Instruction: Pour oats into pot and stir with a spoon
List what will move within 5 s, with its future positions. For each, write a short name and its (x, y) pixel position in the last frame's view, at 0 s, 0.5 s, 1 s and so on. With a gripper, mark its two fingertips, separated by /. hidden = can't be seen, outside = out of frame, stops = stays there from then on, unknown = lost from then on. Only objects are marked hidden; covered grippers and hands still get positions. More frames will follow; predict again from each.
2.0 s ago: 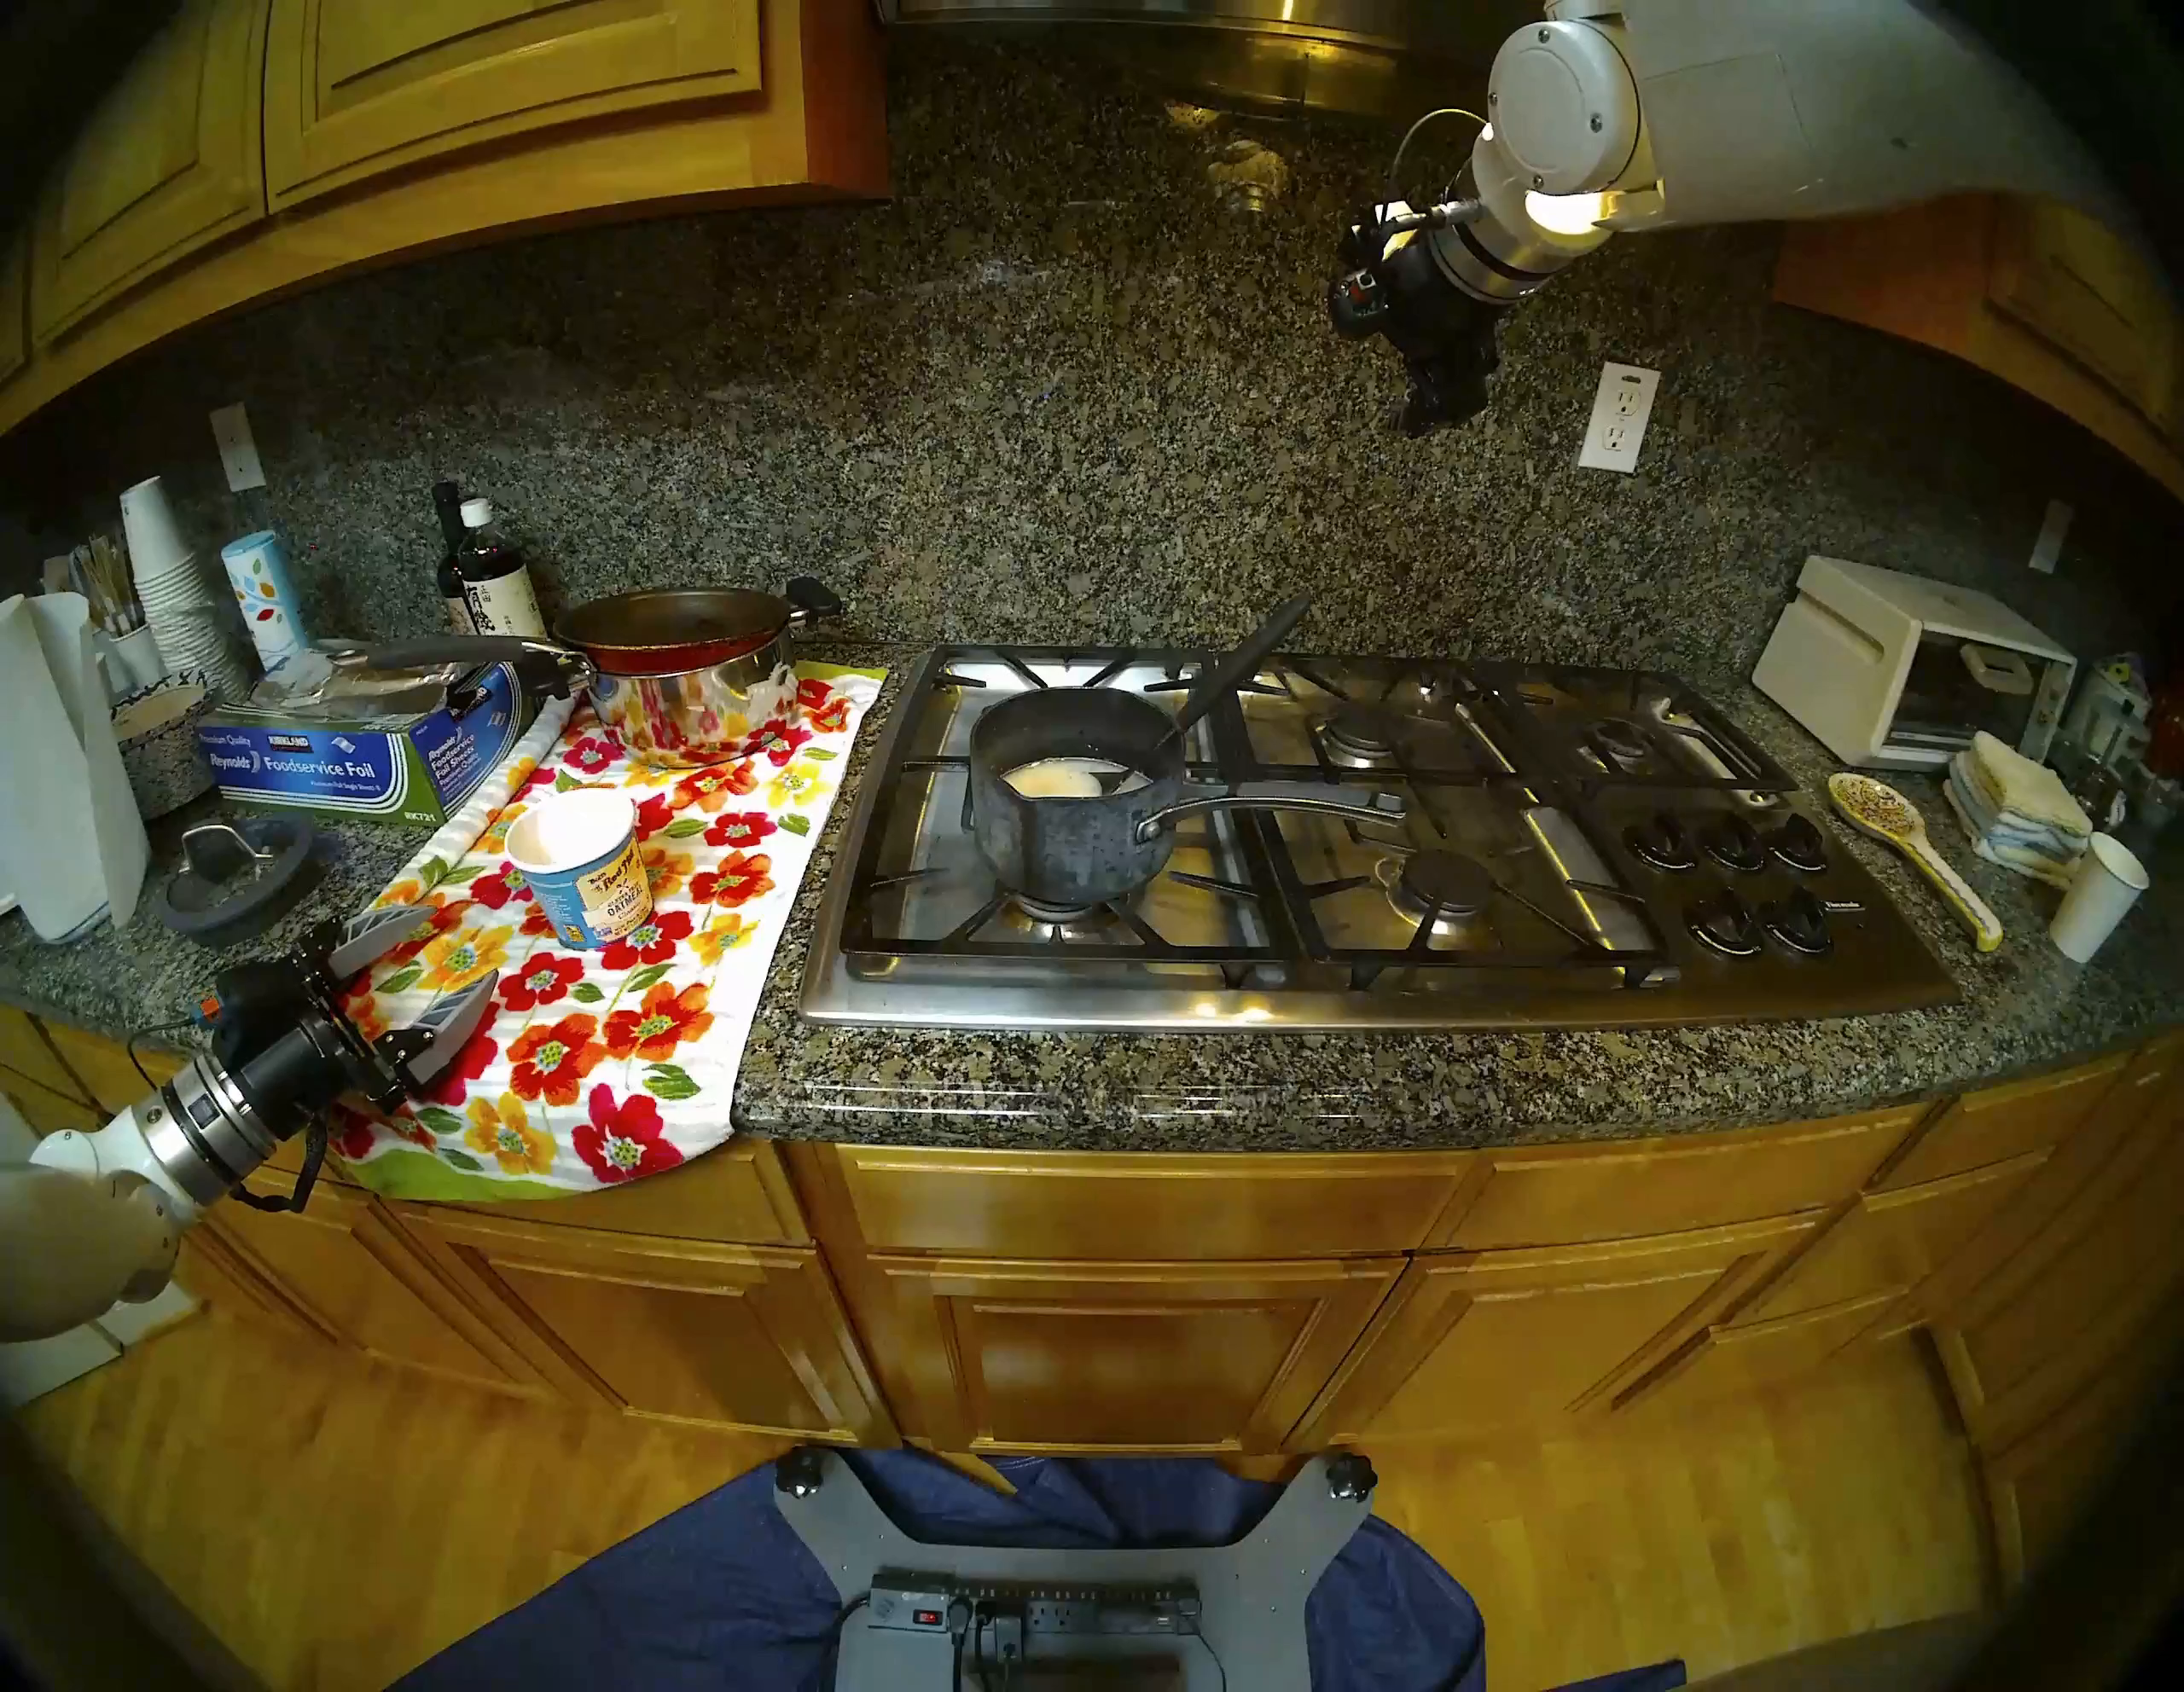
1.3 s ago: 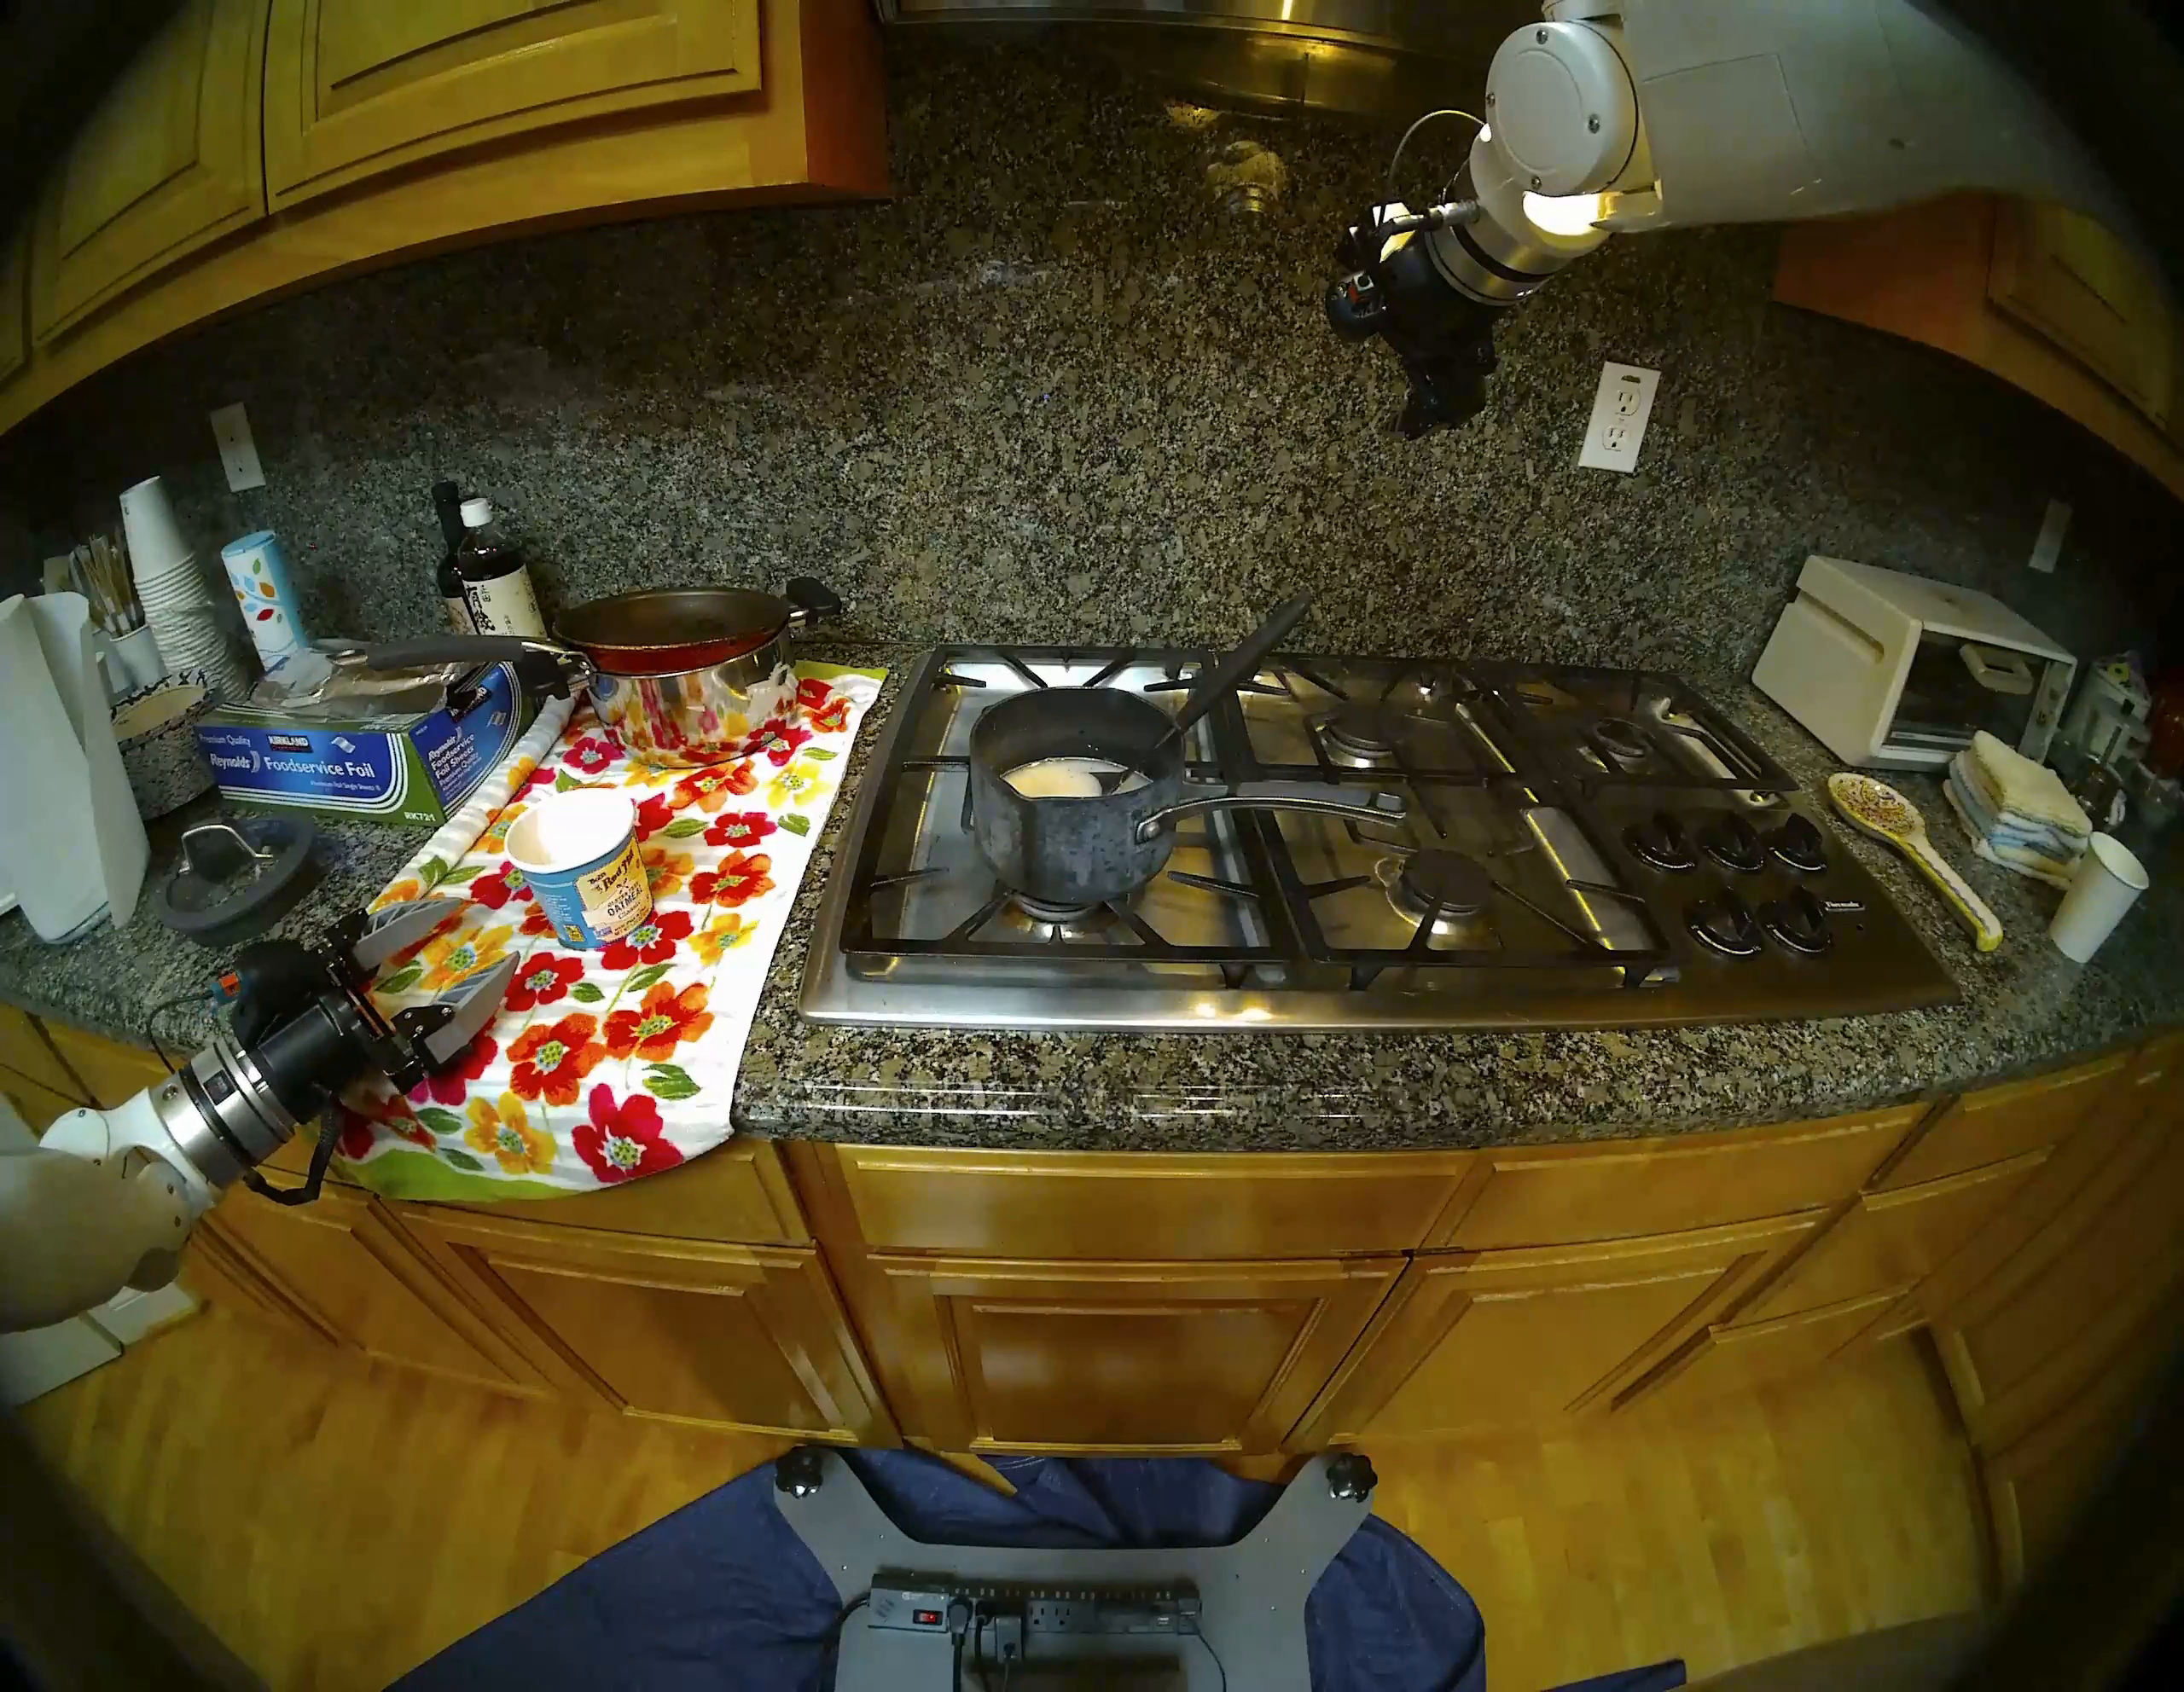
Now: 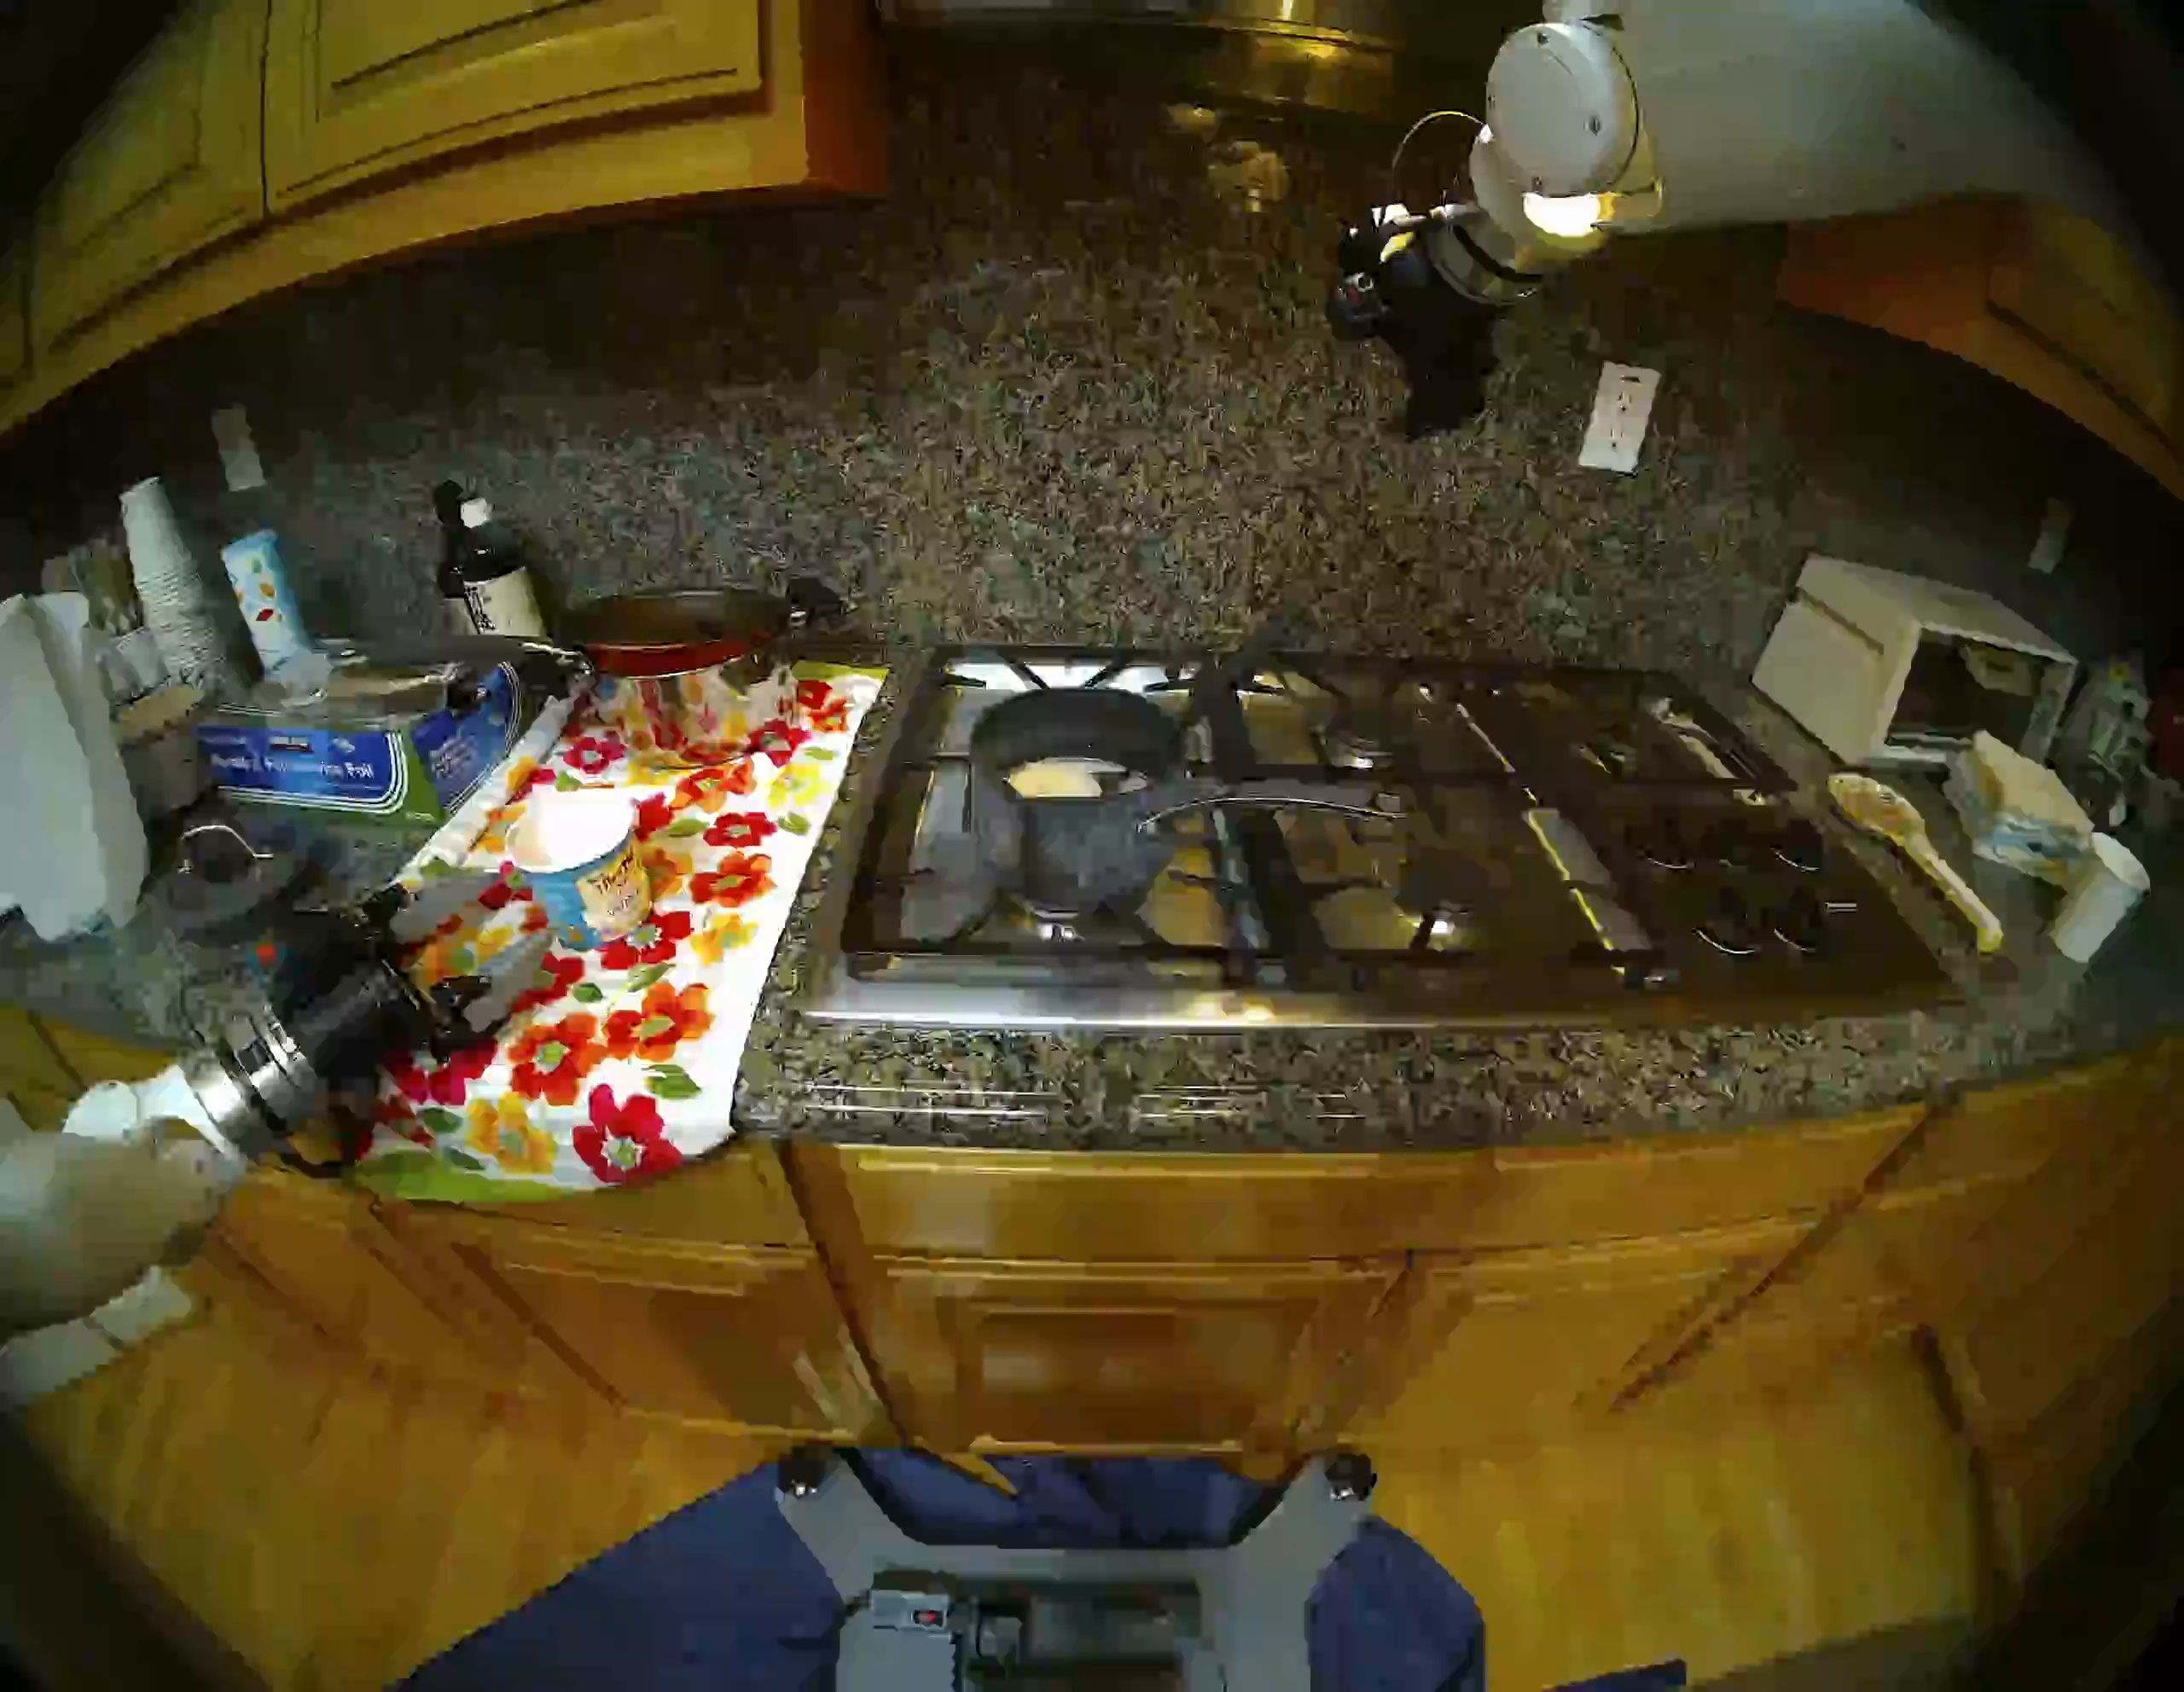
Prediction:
blue and white paper oats cup: (584, 866) (586, 864) (589, 861) (590, 860) (584, 863) (590, 849) (602, 849) (604, 855) (604, 820) (604, 774) (677, 747)
robot's left gripper: (446, 903)/(502, 958) (472, 893)/(528, 947) (490, 881)/(547, 936) (495, 877)/(553, 933) (494, 874)/(552, 931) (506, 862)/(564, 916) (522, 862)/(575, 913) (529, 873)/(570, 917) (514, 854)/(554, 903) (516, 782)/(553, 839) (587, 749)/(623, 808)

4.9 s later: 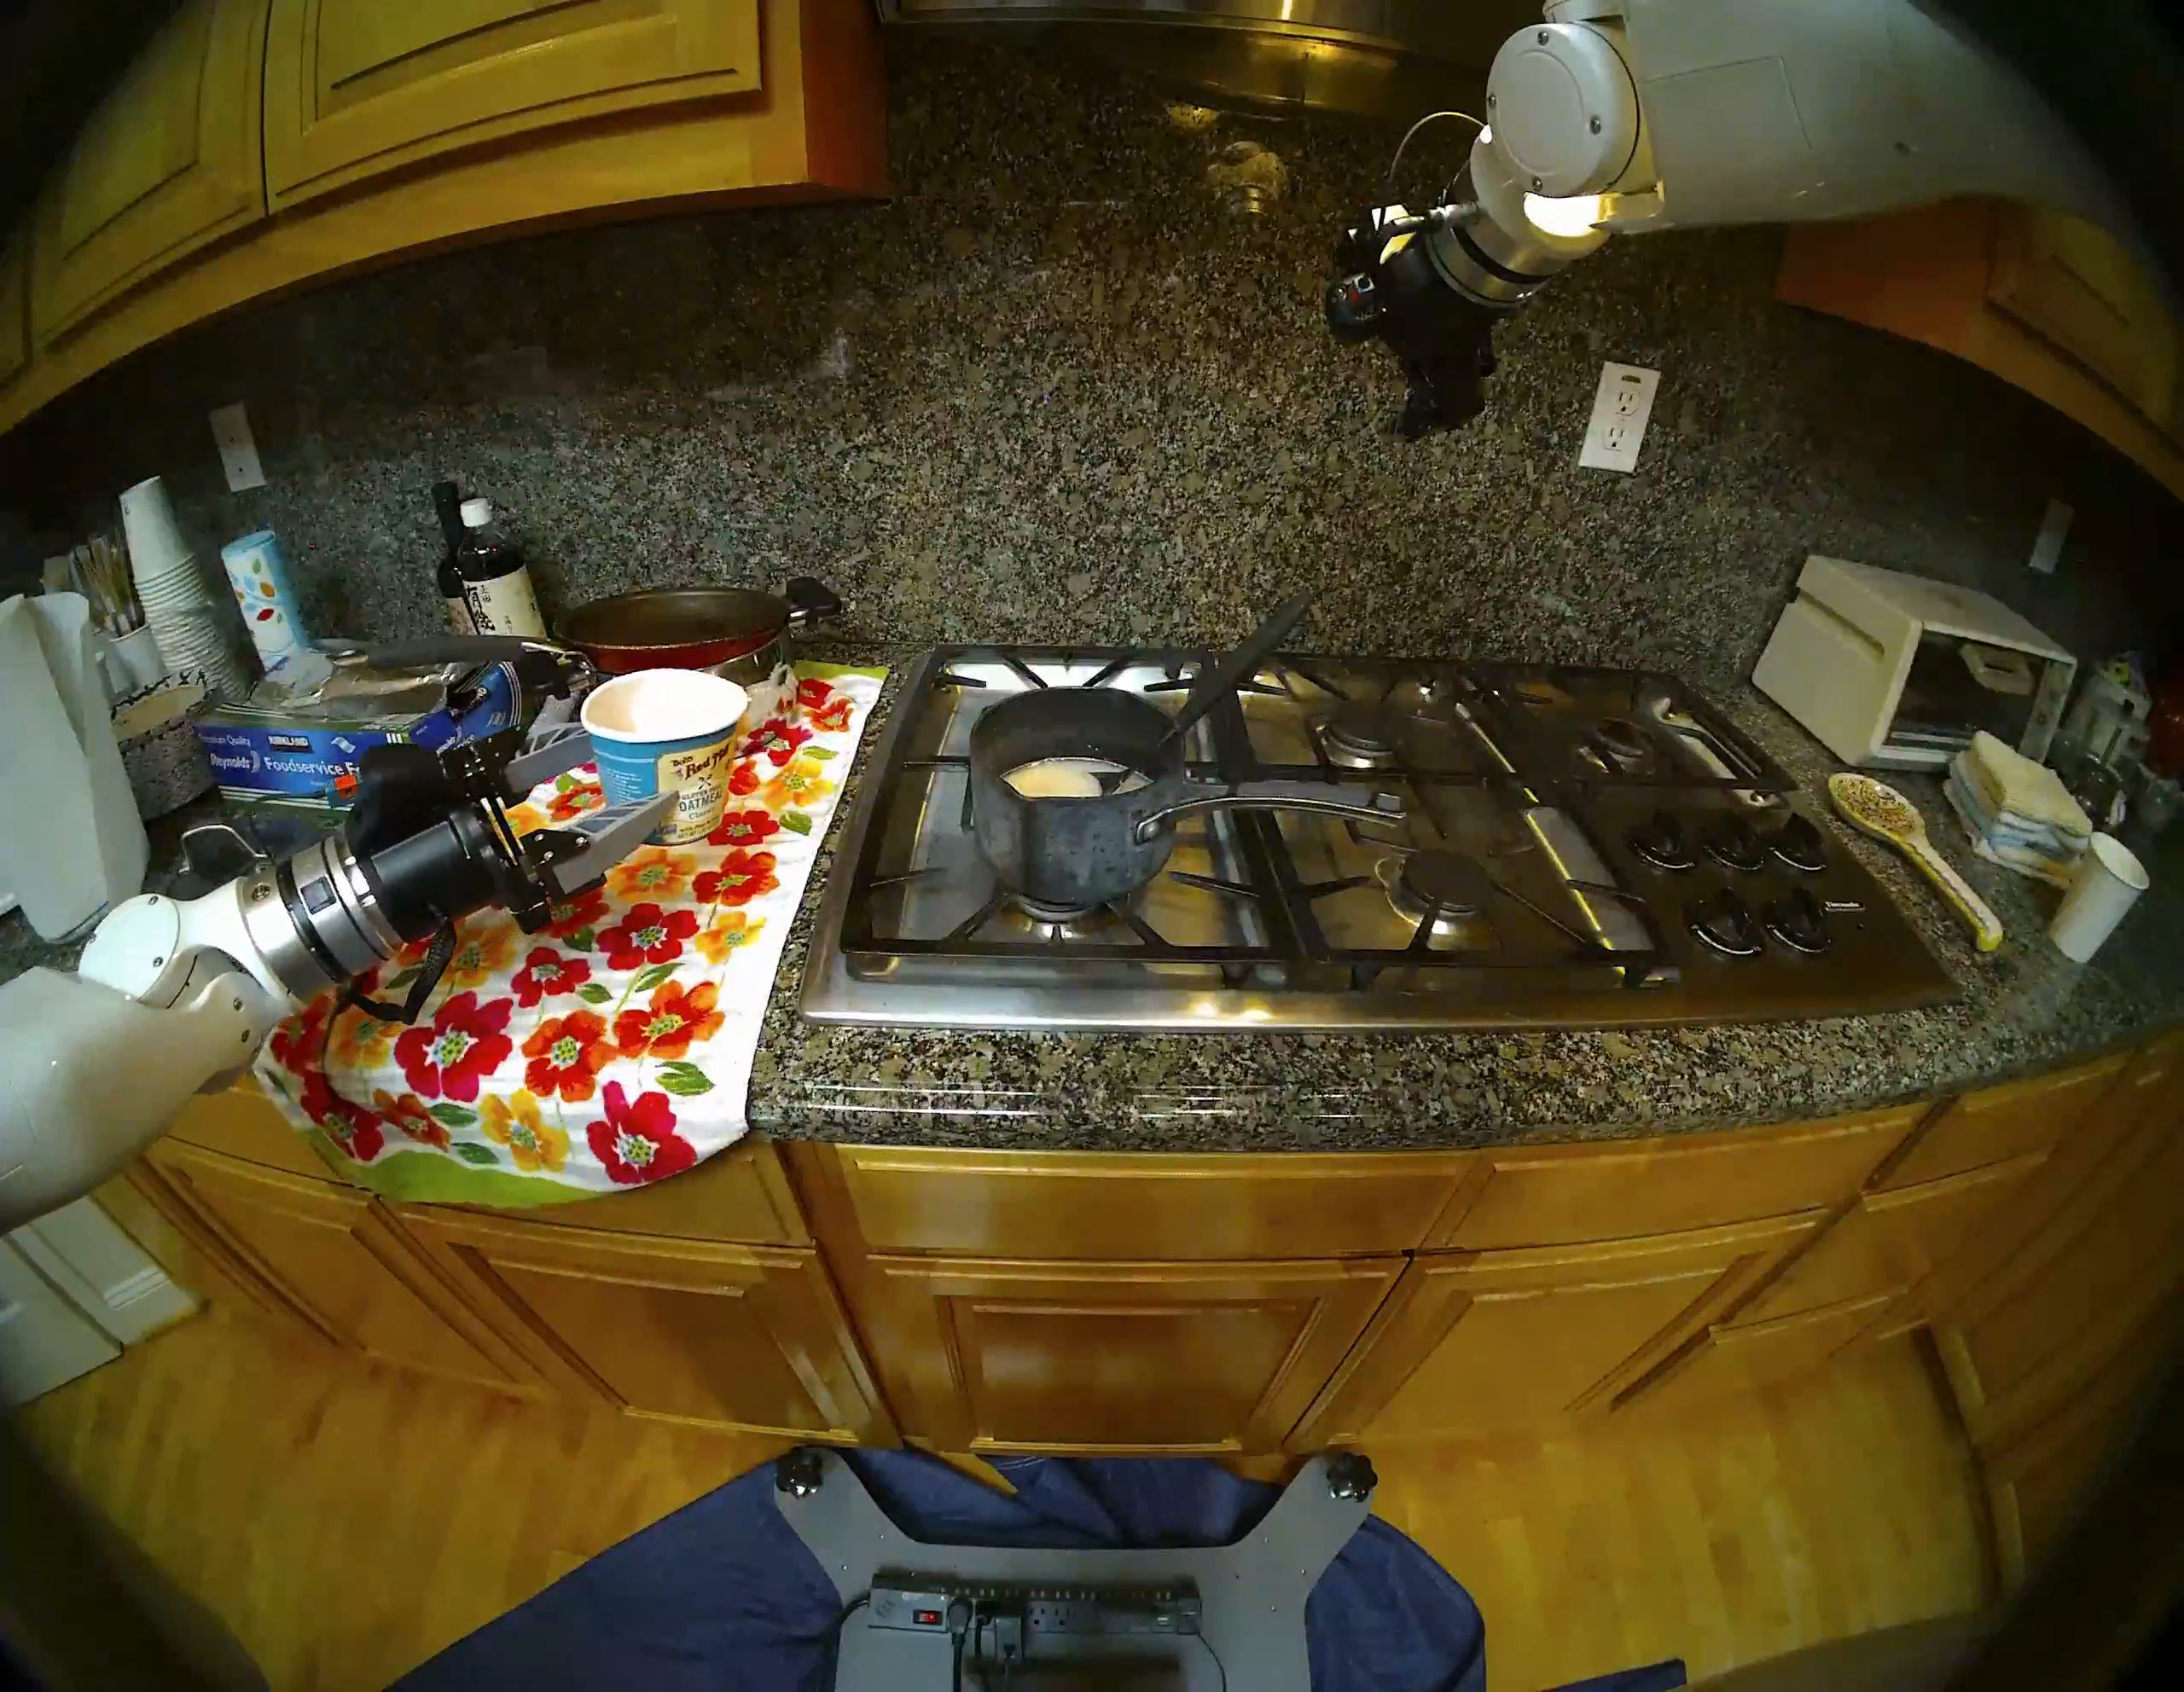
blue and white paper oats cup: (665, 754) (723, 720) (781, 693) (845, 697) (899, 699) (927, 697) (932, 684) (918, 670) (901, 675) (911, 669) (908, 652)
robot's left gripper: (572, 756)/(608, 815) (628, 717)/(664, 775) (681, 683)/(717, 742) (751, 676)/(788, 738) (798, 676)/(835, 738) (825, 661)/(858, 718) (837, 652)/(867, 703) (823, 632)/(853, 693) (813, 642)/(842, 710) (828, 640)/(859, 711) (825, 619)/(855, 694)

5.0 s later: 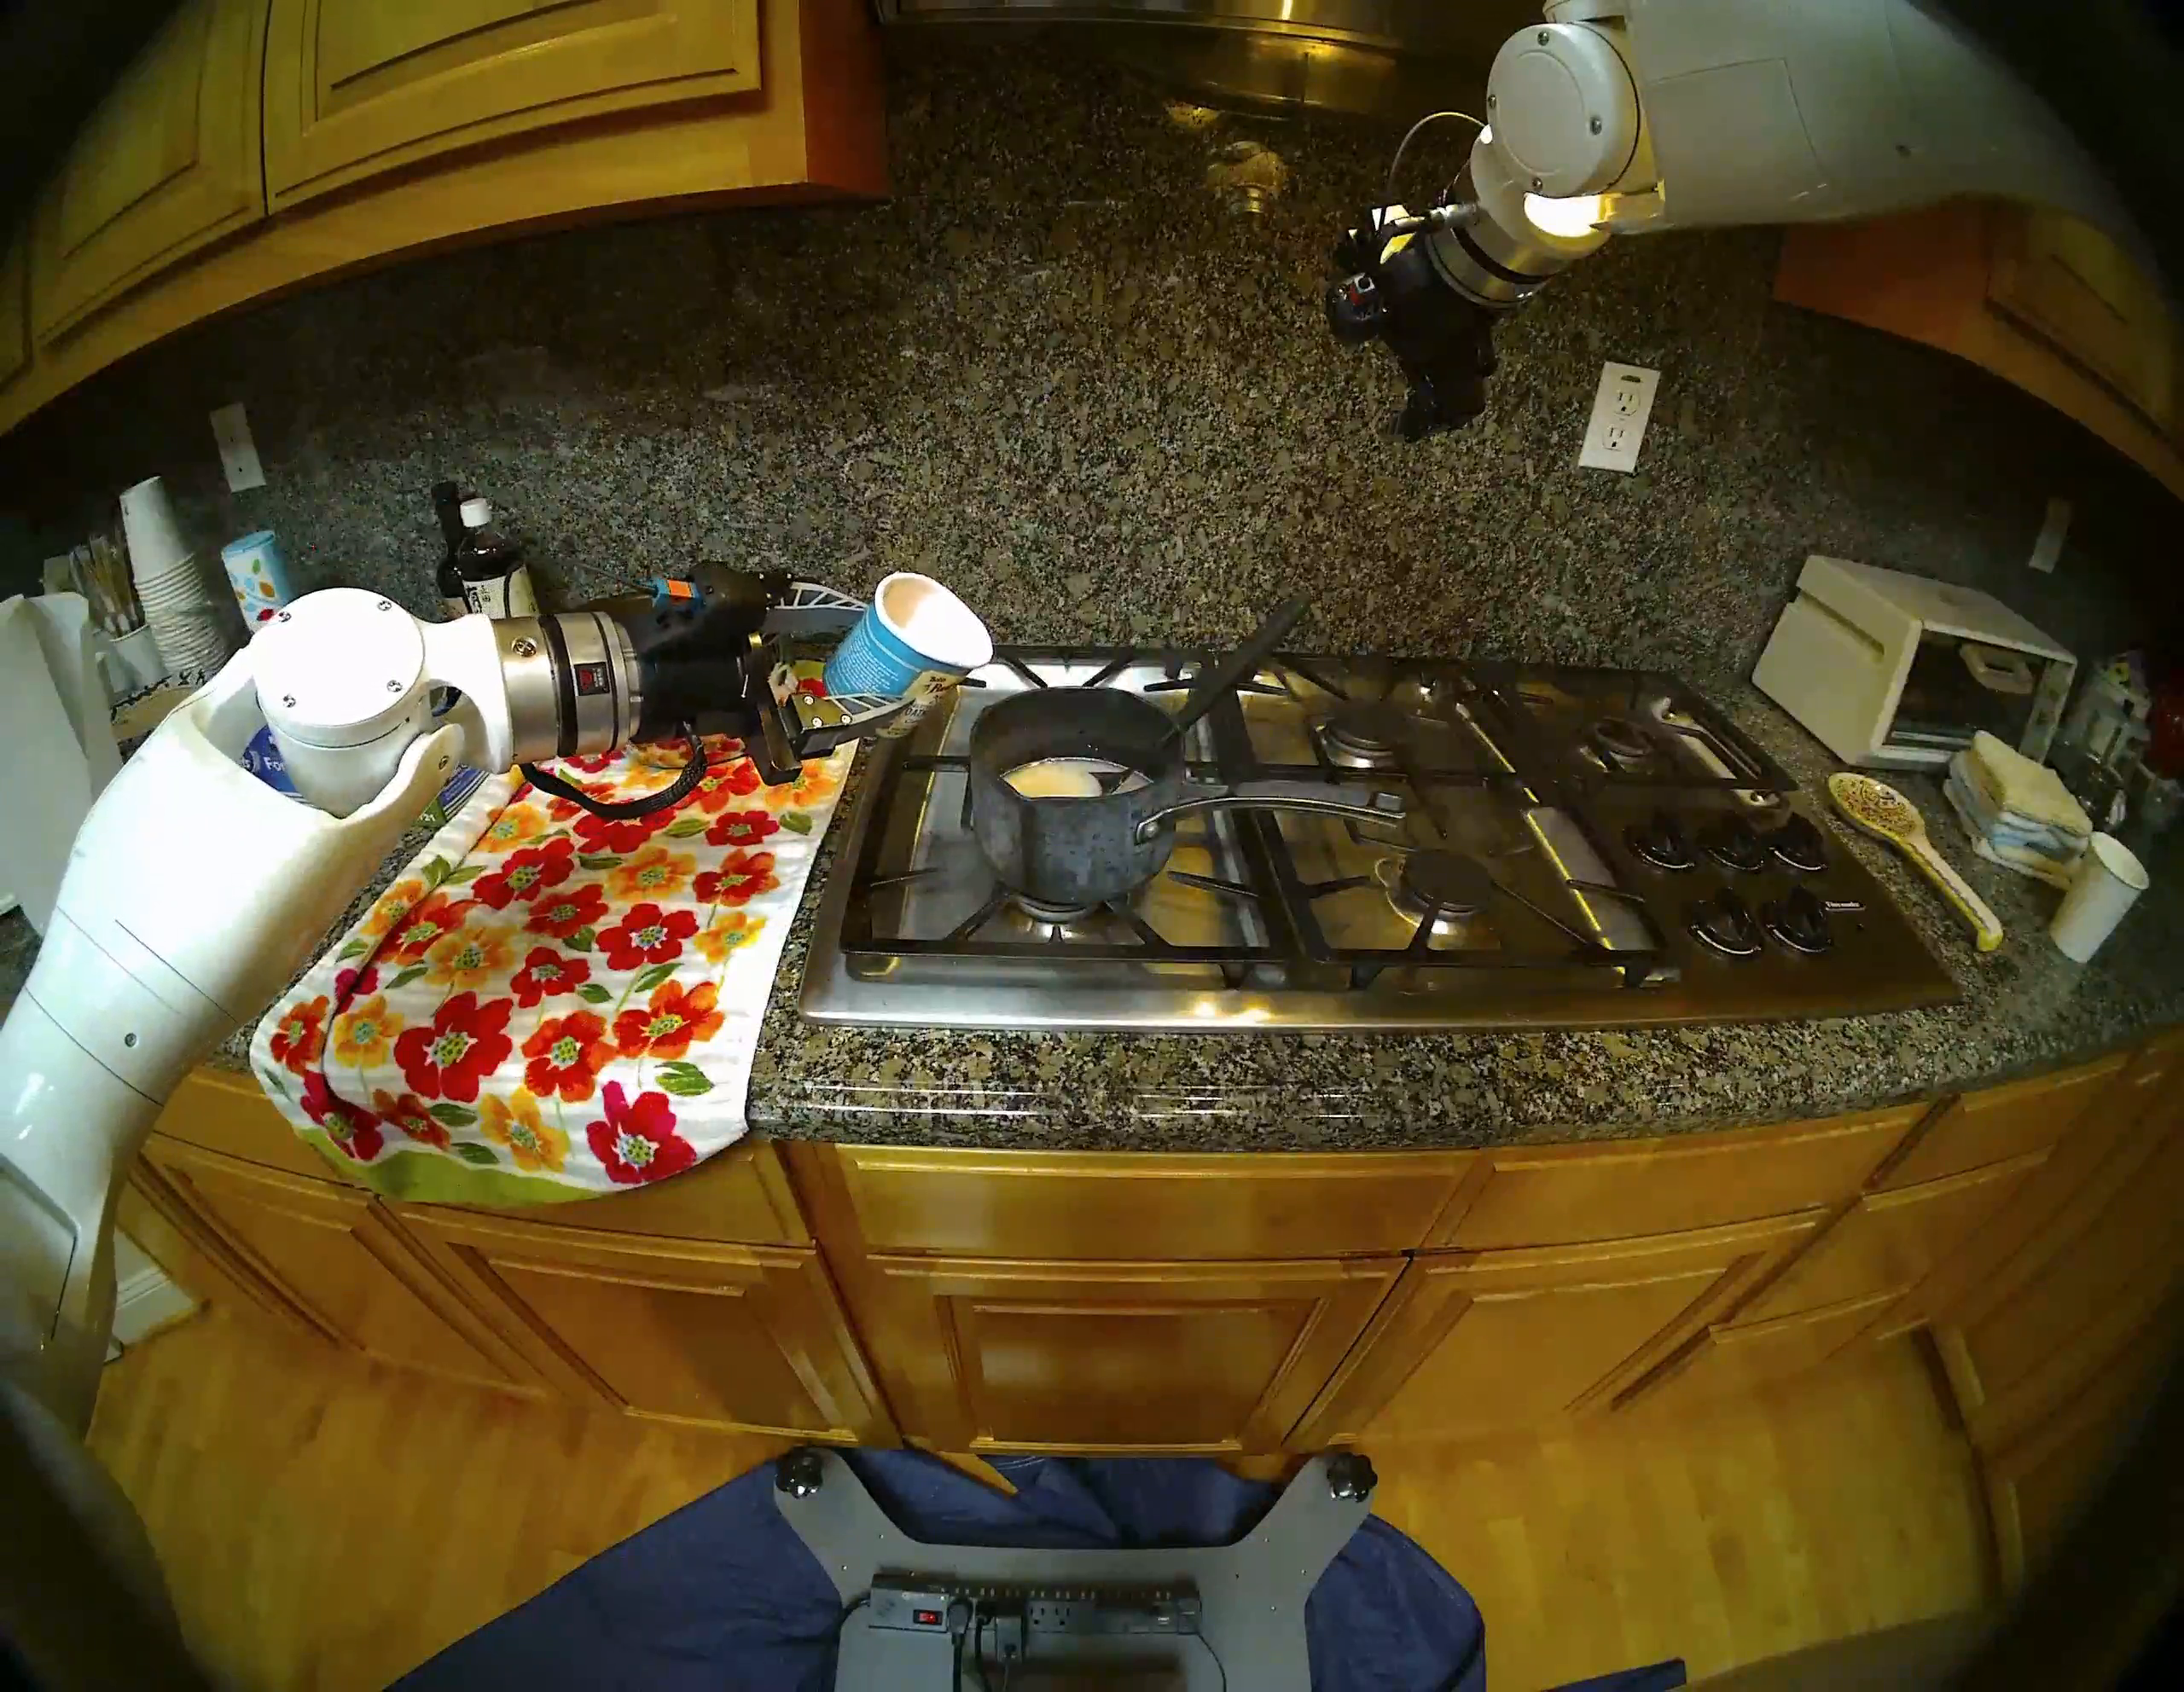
blue and white paper oats cup: (908, 652) (923, 641) (932, 631) (949, 628) (966, 631) (971, 635) (977, 640) (984, 638) stops
robot's left gripper: (825, 619)/(855, 694) (848, 611)/(873, 692) (856, 595)/(879, 680) (874, 591)/(891, 674) (894, 595)/(906, 679) (903, 599)/(911, 682) (913, 606)/(915, 687) (925, 605)/(924, 684) (927, 600)/(922, 676) stops

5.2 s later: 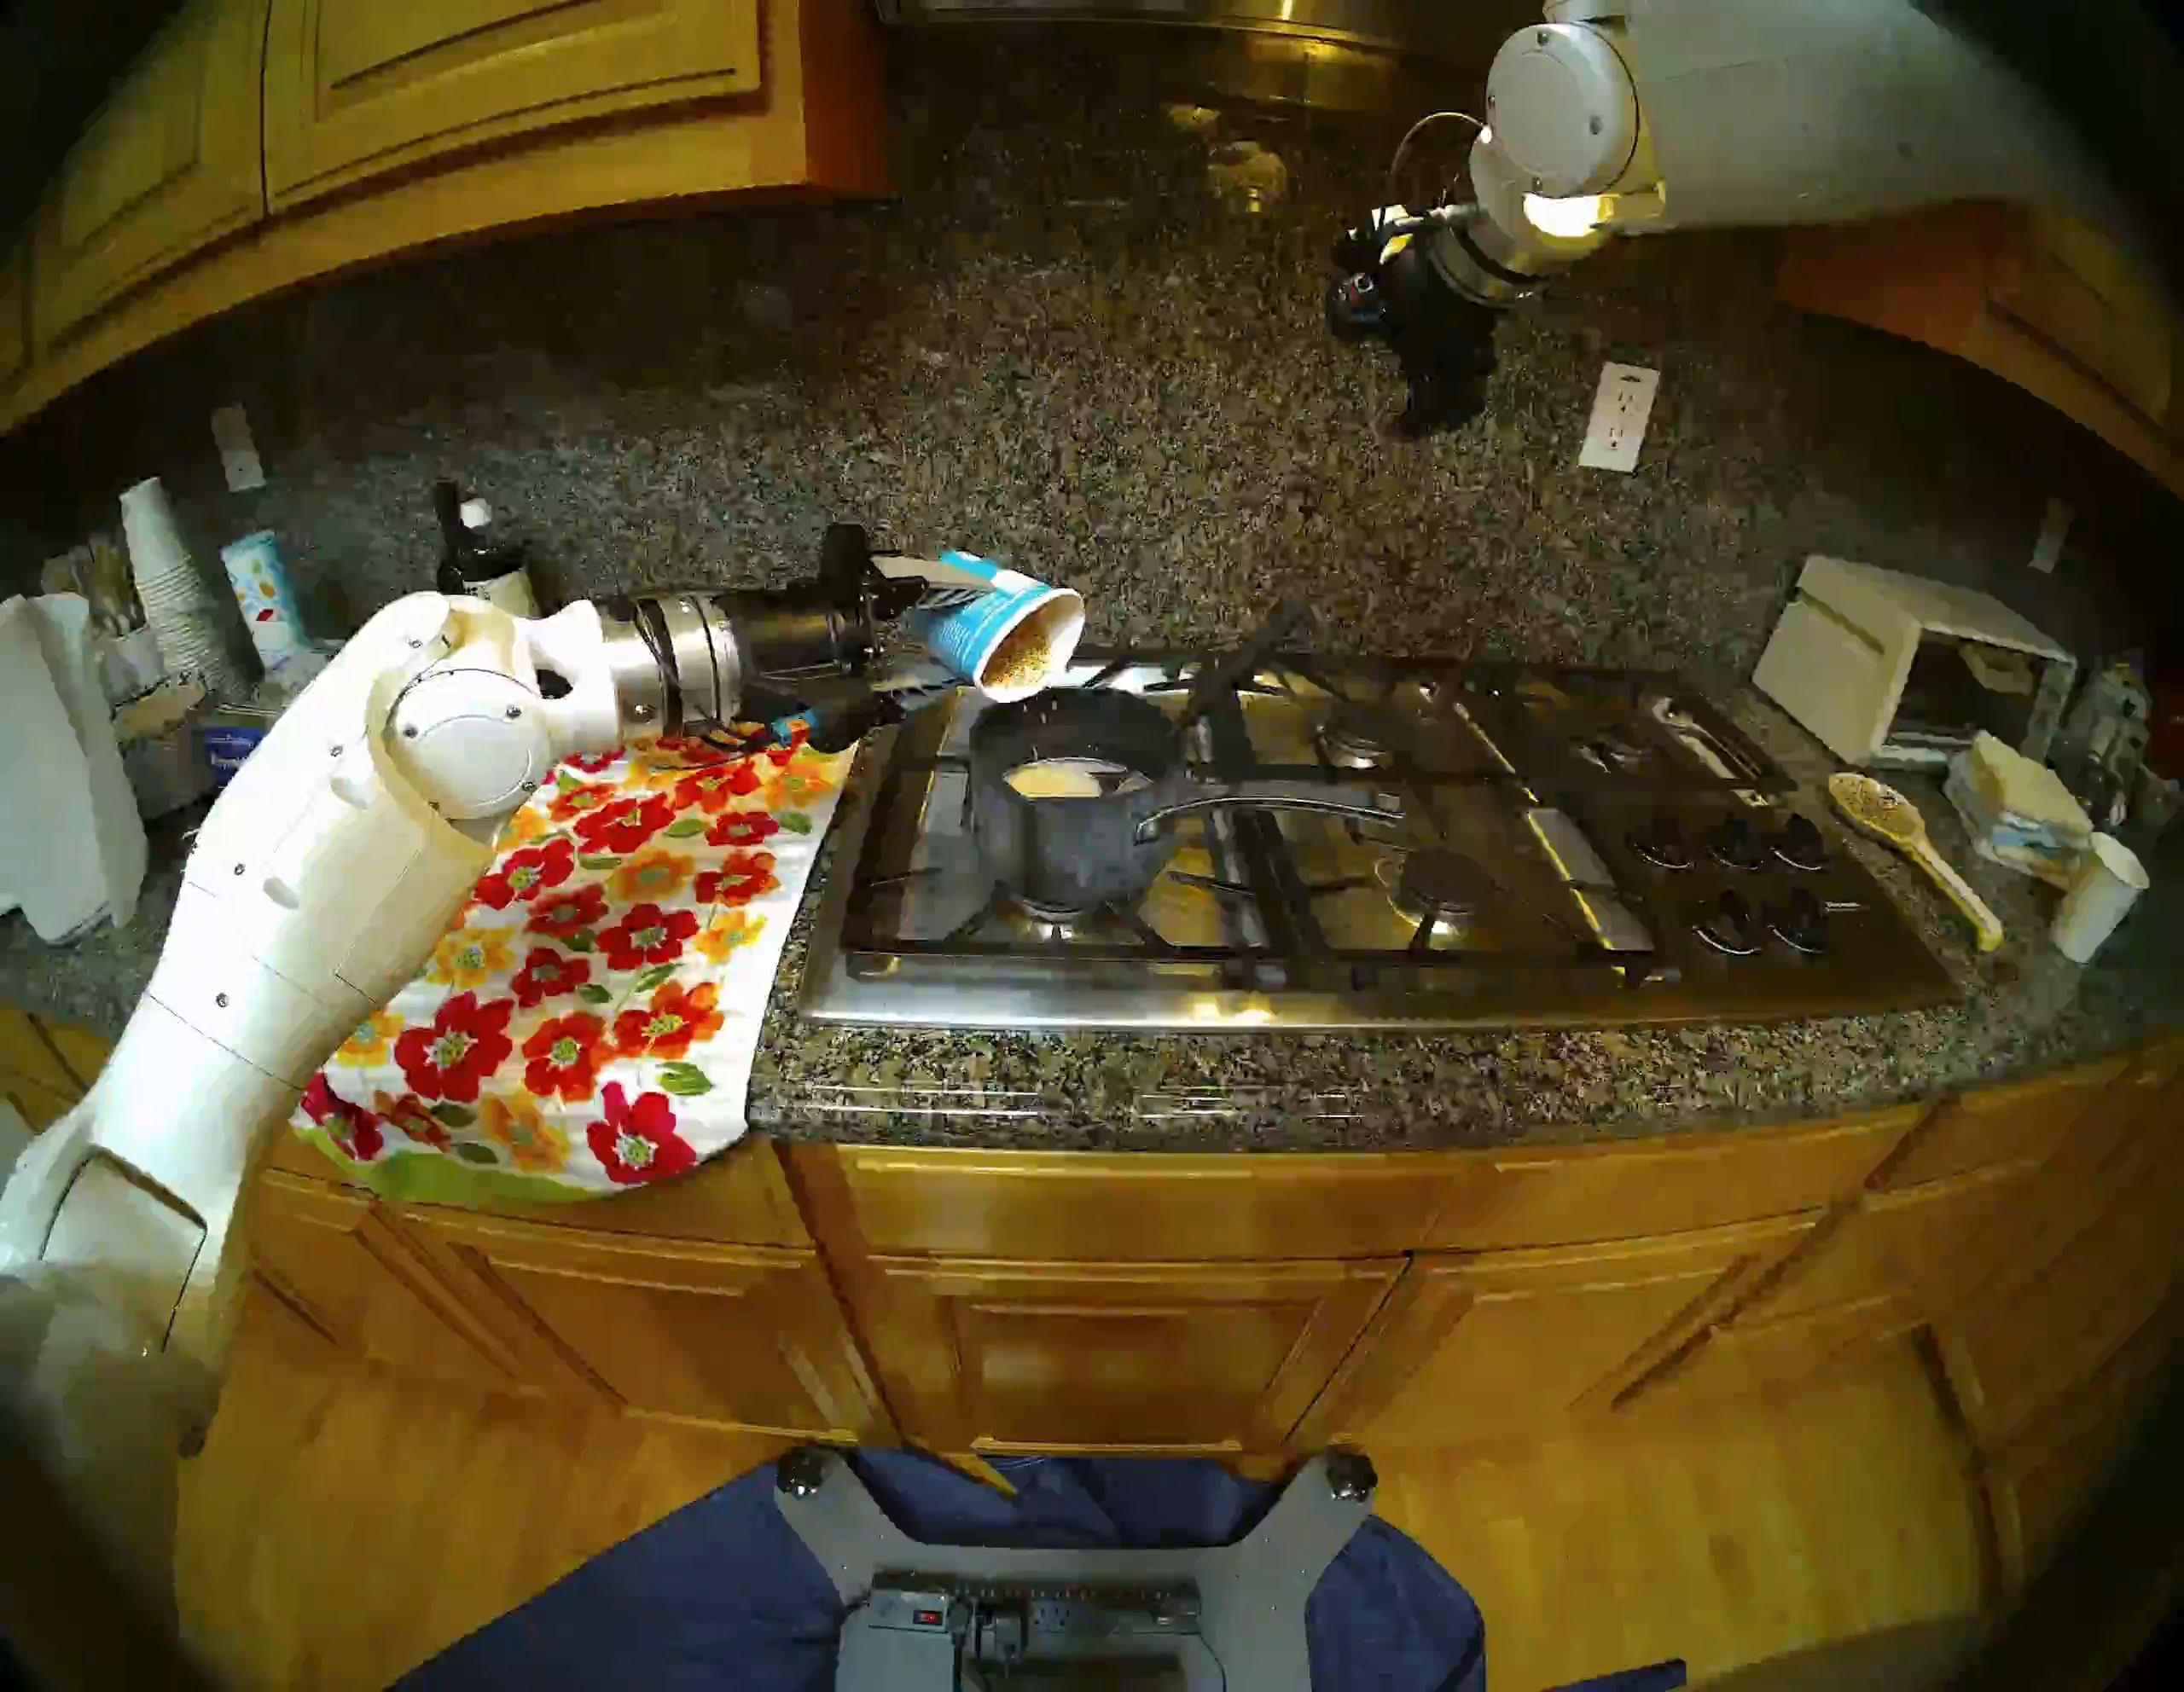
blue and white paper oats cup: (1000, 628) (1007, 634) (1010, 634) (1010, 637) (1013, 639) (1017, 641) (1022, 644) (1024, 641) (1022, 622) (1008, 602) (961, 608)
robot's left gripper: (938, 600)/(927, 666) (943, 611)/(929, 672) (947, 617)/(931, 674) (949, 623)/(932, 674) (953, 626)/(934, 673) (959, 633)/(938, 674) (966, 644)/(943, 677) (964, 651)/(941, 674) (958, 628)/(944, 663) (927, 596)/(928, 648) (880, 610)/(894, 671)

